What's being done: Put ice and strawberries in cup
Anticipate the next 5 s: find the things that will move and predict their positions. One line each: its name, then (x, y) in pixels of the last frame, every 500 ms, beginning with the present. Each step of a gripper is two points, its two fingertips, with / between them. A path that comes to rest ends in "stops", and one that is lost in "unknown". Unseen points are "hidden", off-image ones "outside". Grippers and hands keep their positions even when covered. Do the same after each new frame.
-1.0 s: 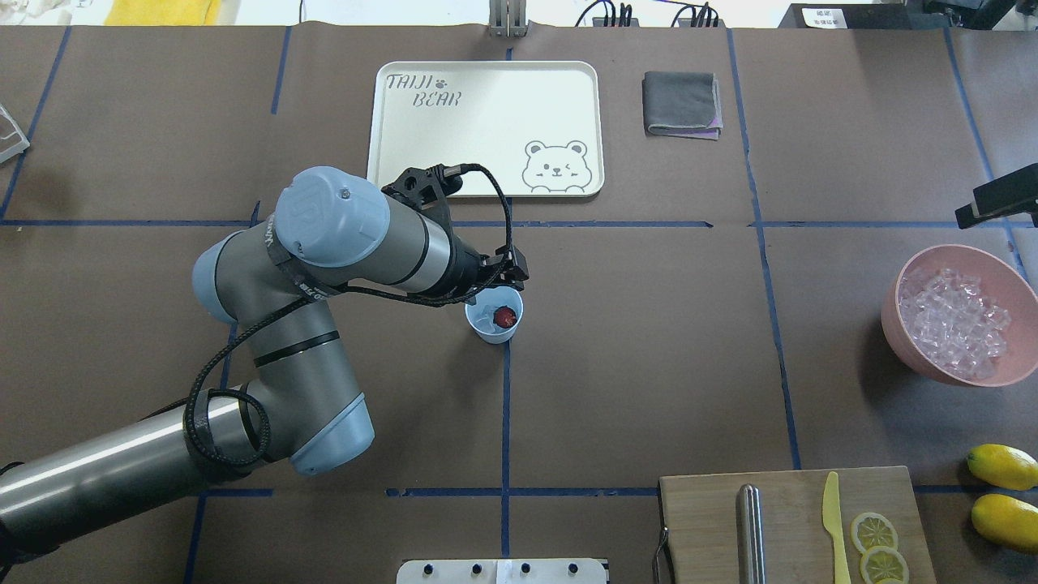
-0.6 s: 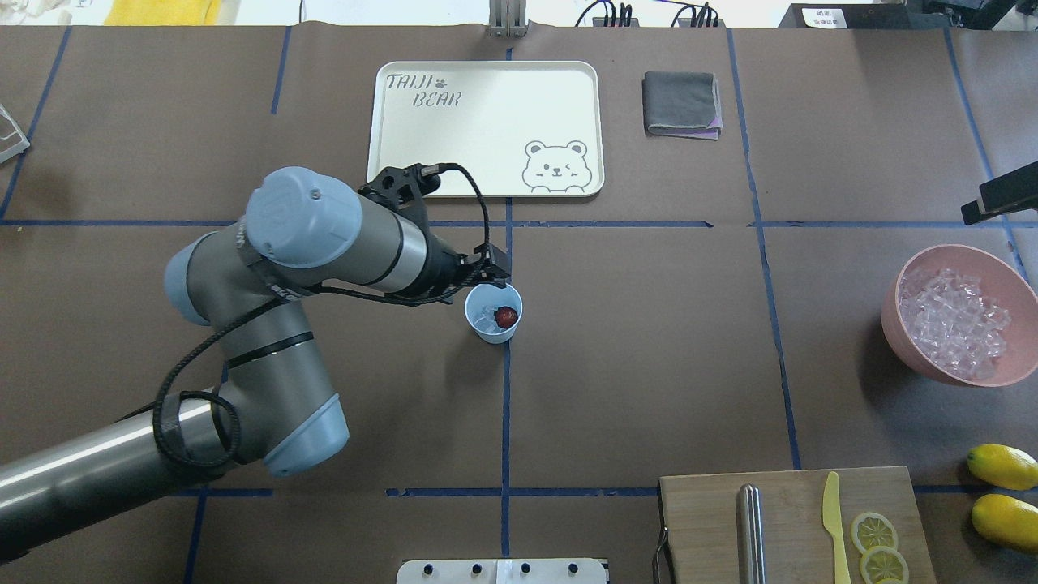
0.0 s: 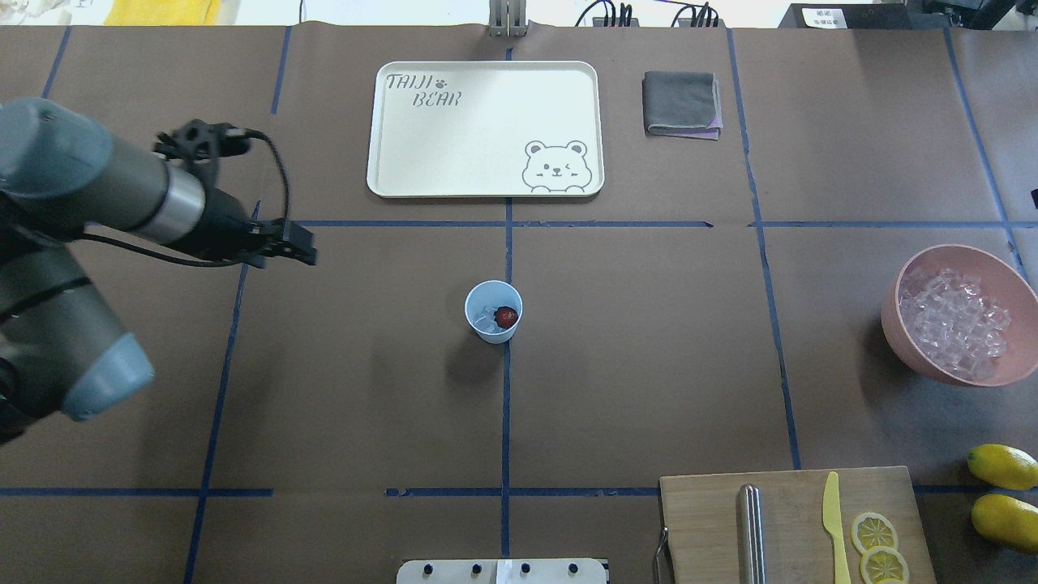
left gripper: (297, 269)/(302, 242) (83, 237)/(91, 211) outside outside outside outside outside outside outside outside outside

